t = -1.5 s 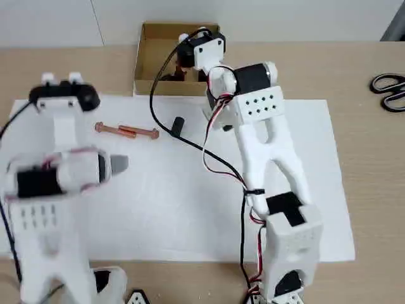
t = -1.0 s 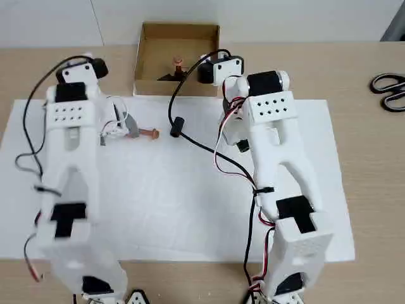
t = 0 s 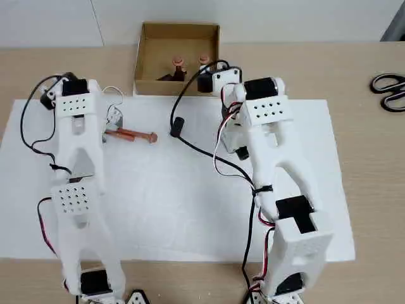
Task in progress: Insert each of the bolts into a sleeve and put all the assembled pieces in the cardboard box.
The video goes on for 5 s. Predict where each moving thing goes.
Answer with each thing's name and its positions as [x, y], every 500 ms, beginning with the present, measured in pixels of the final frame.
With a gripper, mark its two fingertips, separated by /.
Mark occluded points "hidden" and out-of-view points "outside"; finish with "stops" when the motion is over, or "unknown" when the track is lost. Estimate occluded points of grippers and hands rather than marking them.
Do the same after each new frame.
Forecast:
copper bolt: [115, 133] [113, 131] [111, 128] [126, 116] [128, 128] [129, 129] [131, 126] [151, 131] [174, 138] [198, 145] [199, 147]
black sleeve: [240, 151] [240, 151] [240, 151] [244, 141] [246, 140] hidden hidden hidden hidden [212, 179] [211, 179]
left gripper: [104, 139]/[116, 127] [105, 133]/[115, 124] [106, 126]/[113, 121] [120, 111]/[128, 108] [122, 121]/[131, 119] [124, 124]/[134, 122] [127, 123]/[138, 122] [146, 128]/[158, 128] [170, 136]/[182, 135] [194, 143]/[206, 143] [194, 144]/[206, 146]
right gripper: [234, 151]/[246, 146] [234, 151]/[246, 146] [234, 151]/[246, 146] [237, 142]/[250, 137] [239, 143]/[253, 138] [231, 154]/[245, 149] [220, 167]/[233, 162] [214, 172]/[227, 167] [209, 176]/[222, 170] [204, 179]/[216, 174] [203, 180]/[216, 174]

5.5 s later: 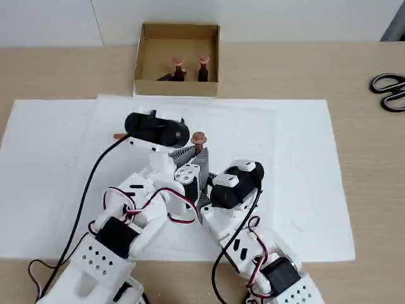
copper bolt: [199, 149] [201, 167] [199, 170] [199, 175] [200, 180] [219, 165] hidden [204, 29] [182, 27] [152, 44] [155, 48]
black sleeve: [211, 180] hidden hidden hidden [202, 184] [220, 169] hidden [204, 34] [183, 32] hidden hidden
left gripper: [195, 146]/[206, 148] [195, 165]/[208, 168] [193, 168]/[207, 170] [183, 170]/[203, 179] [165, 172]/[197, 193] [117, 161]/[159, 172] [107, 161]/[149, 168] [108, 164]/[150, 171] [109, 171]/[150, 179] stops
right gripper: [202, 181]/[215, 175] [199, 181]/[213, 175] [197, 181]/[211, 174] [195, 181]/[211, 174] [193, 181]/[210, 174] [210, 163]/[229, 155] [216, 105]/[234, 98] [201, 46]/[218, 41] [173, 27]/[190, 21] [144, 46]/[159, 38] [145, 50]/[161, 42]

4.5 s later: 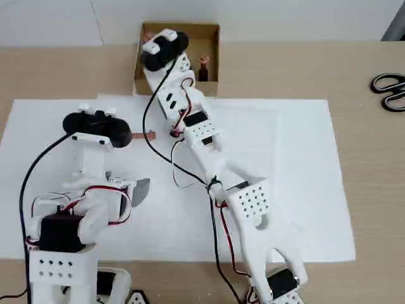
copper bolt: [152, 44] [155, 48] [158, 52] [161, 56] [159, 63] [158, 68] stops
left gripper: [109, 171]/[150, 179] [109, 171]/[150, 179] [109, 171]/[150, 179] [109, 171]/[150, 179] [109, 171]/[150, 179] [109, 171]/[150, 179] [109, 171]/[150, 179] [109, 171]/[150, 179] [84, 174]/[126, 176] [54, 179]/[97, 174] [38, 188]/[78, 176]
right gripper: [144, 46]/[159, 38] [145, 50]/[161, 42] [145, 54]/[164, 46] [146, 58]/[166, 49] [144, 28]/[165, 22] [152, 2]/[172, 0] [174, 0]/[196, 0] [194, 34]/[217, 28] [188, 66]/[213, 60] [176, 95]/[201, 91] [165, 120]/[189, 118]

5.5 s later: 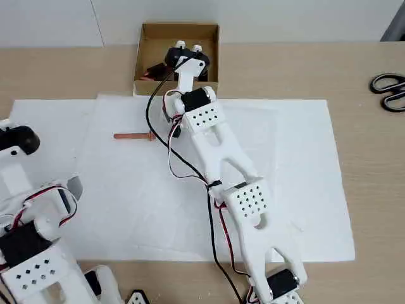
black sleeve: [177, 128] [174, 128] hidden hidden hidden [232, 135] [231, 140] [231, 146] [236, 145] [244, 141] [249, 137]
left gripper: [38, 188]/[78, 176] [38, 188]/[78, 176] [38, 188]/[78, 176] [38, 188]/[78, 176] [39, 189]/[80, 178] [40, 190]/[81, 180] [40, 191]/[82, 181] [40, 191]/[82, 181] [44, 185]/[86, 176] [50, 177]/[94, 170] [81, 151]/[119, 156]
right gripper: [167, 124]/[187, 125] [168, 126]/[181, 127] [172, 123]/[185, 123] [176, 119]/[189, 120] [198, 126]/[212, 125] [220, 133]/[234, 131] [224, 139]/[238, 137] [224, 145]/[238, 143] [229, 144]/[242, 142] [237, 139]/[251, 137] [242, 136]/[255, 134]

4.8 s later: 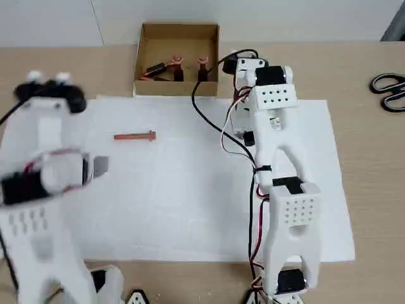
copper bolt: [135, 136] [135, 136] [135, 136] [134, 135] [132, 134] [132, 134] [132, 134] [132, 134] hidden hidden [137, 146]
left gripper: [61, 166]/[108, 162] [111, 129]/[136, 148] [125, 124]/[147, 145] [129, 122]/[148, 139] [133, 121]/[149, 132] [131, 118]/[144, 129] [130, 124]/[141, 134] [131, 128]/[141, 138] [132, 131]/[139, 139] [136, 134]/[145, 139] [135, 131]/[145, 133]

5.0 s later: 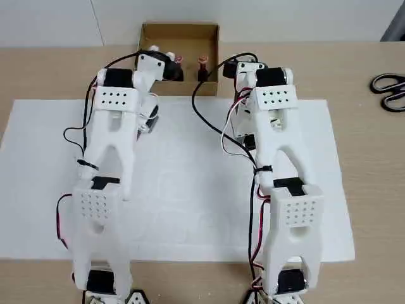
copper bolt: [137, 146] [137, 149] [137, 153] [138, 153] [139, 153] [139, 153] [140, 152] [140, 151] [139, 149] [137, 144] [129, 131]
black sleeve: [249, 141] [248, 141] [247, 141] [246, 141] [246, 141] [246, 141] [246, 141] [246, 141] [246, 141] [245, 134] [242, 123]
left gripper: [135, 131]/[145, 133] [134, 138]/[144, 140] [134, 145]/[144, 148] [134, 147]/[144, 150] [135, 146]/[145, 148] [136, 143]/[147, 146] [138, 139]/[148, 142] [137, 142]/[147, 144] [135, 144]/[146, 147] [133, 137]/[143, 139] [126, 121]/[136, 123]
right gripper: [242, 139]/[255, 137] [241, 140]/[254, 138] [240, 140]/[253, 138] [239, 141]/[252, 138] [239, 141]/[252, 138] [239, 141]/[252, 138] [239, 141]/[252, 138] [239, 141]/[252, 138] [239, 141]/[252, 138] [238, 134]/[251, 131] [235, 118]/[250, 116]

